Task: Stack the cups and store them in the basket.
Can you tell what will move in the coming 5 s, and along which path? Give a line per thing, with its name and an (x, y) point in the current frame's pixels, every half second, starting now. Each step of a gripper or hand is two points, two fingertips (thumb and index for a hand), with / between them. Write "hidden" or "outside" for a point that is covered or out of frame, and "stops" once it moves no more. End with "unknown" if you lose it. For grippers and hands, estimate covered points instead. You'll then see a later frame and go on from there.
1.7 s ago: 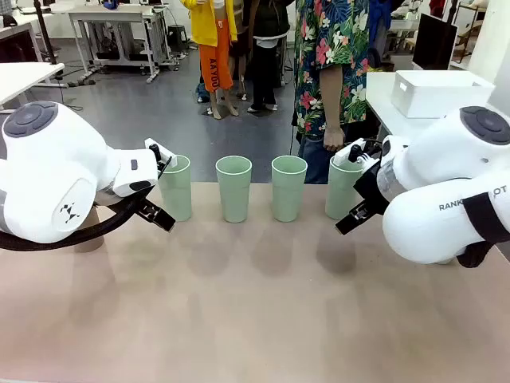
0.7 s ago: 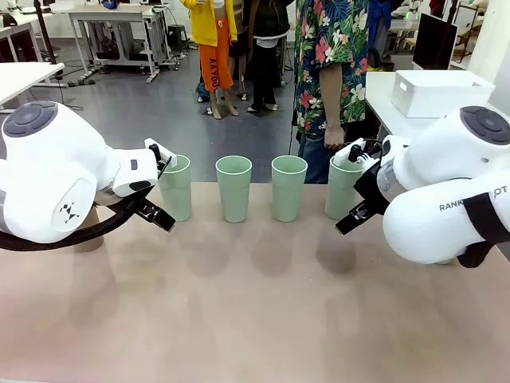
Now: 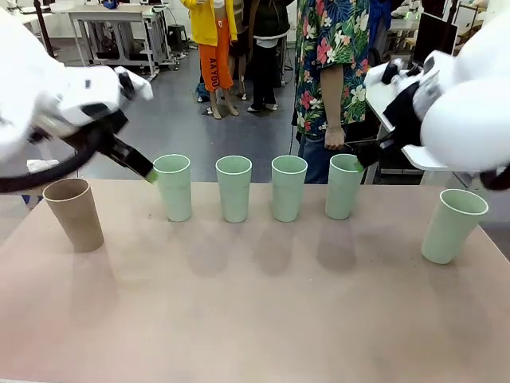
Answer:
hand on the left: (326, 146)/(330, 148) (326, 147)/(330, 149) (327, 147)/(331, 149) (327, 147)/(331, 149) (327, 147)/(331, 149) (328, 147)/(331, 149) (327, 146)/(331, 148) (326, 145)/(330, 147) (321, 141)/(318, 143) (299, 146)/(293, 147) (263, 156)/(257, 158)
robot's left gripper: (155, 181)/(128, 164) (87, 149)/(78, 132) (8, 151)/(23, 131) outside/(9, 135) (13, 160)/(25, 140) stops
robot's right gripper: (387, 156)/(356, 170) (446, 125)/(427, 142) (503, 127)/(499, 147) outside outside outside stops

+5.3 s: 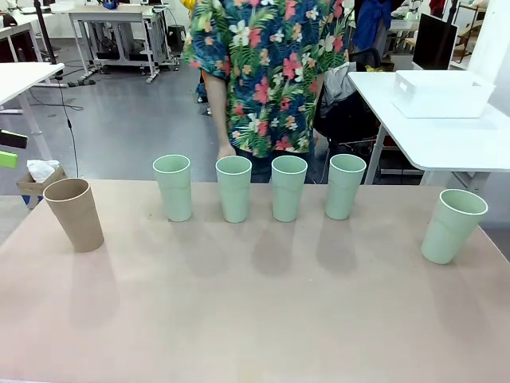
hand on the left: (233, 165)/(226, 168) (221, 164)/(214, 166) (220, 165)/(214, 167) (215, 169)/(211, 173) (216, 174)/(212, 179) (211, 174)/(205, 176) (221, 167)/(216, 171) (223, 166)/(218, 169) stops
hand on the right: (312, 144)/(314, 147) (309, 160)/(313, 163) (309, 162)/(313, 164) (307, 160)/(310, 163) (308, 160)/(311, 162) (304, 160)/(307, 163) (307, 162)/(311, 165) (309, 163)/(312, 167) stops
robot's left gripper: (16, 161)/(26, 142) (16, 161)/(26, 142) (16, 161)/(26, 142) (16, 161)/(26, 142) (16, 161)/(26, 142) (16, 161)/(26, 142) (16, 161)/(26, 142) (13, 152)/(24, 134) outside/(10, 124) outside (2, 193)/(23, 177)
robot's right gripper: outside outside outside outside outside outside outside outside outside outside (498, 186)/outside

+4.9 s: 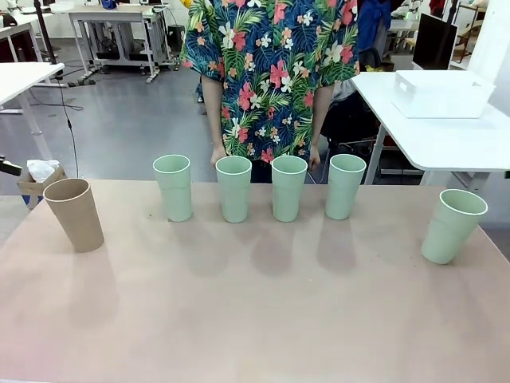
robot's left gripper: outside/(21, 173) (6, 201)/(27, 186) (5, 199)/(26, 184) (13, 204)/(34, 189) (18, 211)/(41, 193) (25, 214)/(47, 195) (29, 214)/(52, 195) (32, 221)/(55, 199) (37, 225)/(61, 202) (52, 226)/(72, 202) (56, 226)/(75, 202)
robot's right gripper: (504, 180)/outside (492, 192)/(506, 210) (492, 192)/(507, 210) (486, 194)/(503, 213) (475, 202)/(493, 223) (460, 205)/(479, 226) (455, 210)/(472, 230) (452, 213)/(470, 233) (450, 212)/(468, 233) (449, 212)/(469, 233) (449, 218)/(470, 238)

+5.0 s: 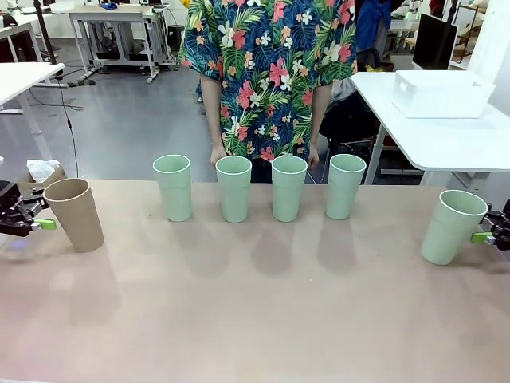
brown plastic cup: (76, 215) (76, 215) (76, 215) (78, 214) (81, 213) (83, 213) (85, 213) stops
robot's left gripper: (56, 226)/(75, 202) (63, 226)/(81, 203) (65, 226)/(83, 203) (70, 224)/(87, 201) (74, 225)/(91, 202) (78, 225)/(95, 202) (85, 226)/(102, 203) (87, 226)/(104, 203) (95, 222)/(106, 207) stops
robot's right gripper: (449, 218)/(470, 238) (448, 220)/(470, 240) (443, 219)/(464, 239) (439, 222)/(458, 242) (434, 219)/(451, 239) (431, 221)/(448, 240) (429, 221)/(446, 241) (428, 222)/(445, 242) (426, 226)/(436, 238) (426, 224)/(441, 241) (426, 224)/(441, 241)

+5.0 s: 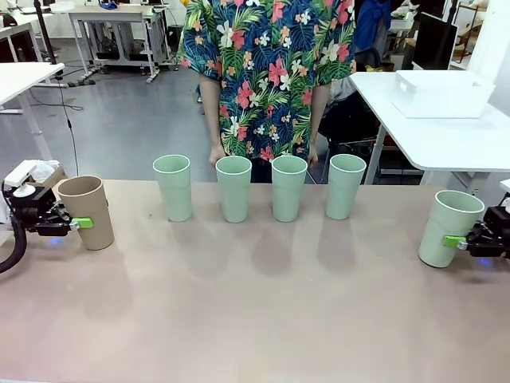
brown plastic cup: (88, 212) (97, 194) (106, 175) (112, 162) (113, 164) stops
green plastic cup: (449, 228) (439, 207) (430, 185) (421, 169) stops
hand on the left: (224, 166)/(218, 169) (224, 166)/(218, 169) (224, 166)/(218, 169) (224, 166)/(218, 169) (224, 166)/(218, 169) (224, 166)/(218, 169) (224, 166)/(218, 169) (224, 166)/(218, 169) (223, 166)/(217, 169) (199, 144)/(156, 135) (194, 159)/(147, 146)
hand on the right: (308, 165)/(311, 168) (308, 165)/(311, 168) (308, 165)/(311, 168) (308, 165)/(312, 168) (308, 165)/(312, 168) (309, 165)/(312, 168) (309, 165)/(312, 168) (309, 166)/(312, 169) (309, 168)/(313, 172) (331, 150)/(377, 154) (329, 159)/(379, 156)
robot's left gripper: (92, 224)/(107, 204) (93, 214)/(107, 194) (110, 179)/(121, 159) (123, 172)/(132, 153) (124, 173)/(133, 154) stops
robot's right gripper: (426, 224)/(441, 241) (429, 212)/(444, 230) (420, 180)/(430, 197) (397, 166)/(404, 182) stops

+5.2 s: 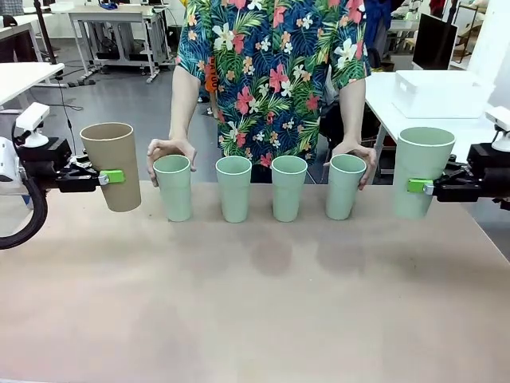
green plastic cup: (175, 188) (151, 113) (115, 38) (101, 81) (104, 132) (106, 141) stops
green plastic cup: (234, 188) (234, 188) (234, 188) (234, 188) (234, 188) (234, 188) (234, 188) (234, 181) (219, 130) (153, 8) (104, 16)
green plastic cup: (288, 188) (288, 188) (288, 188) (288, 188) (288, 188) (288, 188) (288, 188) (293, 175) (336, 107) (444, 22) (453, 49)
green plastic cup: (344, 186) (374, 114) (417, 55) (433, 106) (429, 136) (428, 144) stops
hand on the left: (194, 169)/(149, 156) (174, 103)/(120, 83) (146, 38)/(78, 10) (132, 69)/(63, 34) (132, 105)/(66, 67) (164, 124)/(111, 108) (225, 157)/(197, 169) (238, 147)/(211, 154) (219, 100)/(192, 110) (175, 4)/(124, 0) (139, 18)/(71, 0)
hand on the right: (325, 165)/(373, 159) (352, 94)/(410, 83) (390, 31)/(461, 10) (402, 78)/(482, 38) (395, 105)/(481, 71) (360, 125)/(428, 105) (297, 156)/(322, 169) (296, 140)/(313, 162) (336, 76)/(368, 89) (421, 6)/(487, 0) (422, 28)/(497, 18)

